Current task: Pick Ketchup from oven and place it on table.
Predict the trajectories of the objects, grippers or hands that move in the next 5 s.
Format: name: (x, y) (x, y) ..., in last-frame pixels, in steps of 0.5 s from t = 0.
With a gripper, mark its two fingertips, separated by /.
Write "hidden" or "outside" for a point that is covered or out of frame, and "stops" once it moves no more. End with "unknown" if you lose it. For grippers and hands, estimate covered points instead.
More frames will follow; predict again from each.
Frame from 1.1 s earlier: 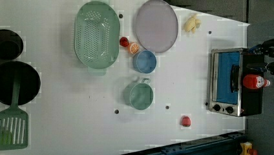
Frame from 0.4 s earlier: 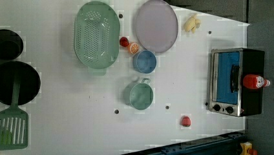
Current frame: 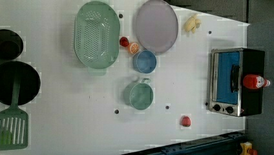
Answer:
red ketchup bottle: (256, 82) (256, 82) (256, 82) (256, 82) (257, 83) (270, 76) (248, 69) (211, 76) (189, 79) (185, 80) (186, 77)
black two-finger gripper: outside (270, 72)/(268, 97) outside (261, 73)/(261, 90) (255, 75)/(257, 89) (269, 69)/(271, 85) (244, 64)/(250, 79) (206, 71)/(211, 84) (184, 74)/(189, 86) (180, 75)/(186, 89) (205, 66)/(210, 85)

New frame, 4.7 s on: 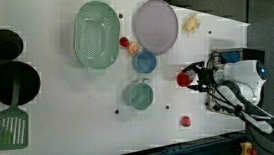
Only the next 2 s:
black two-finger gripper: (182, 71)/(188, 87) (224, 63)/(227, 84) (262, 56)/(264, 81) (261, 57)/(265, 83) (253, 58)/(259, 84)

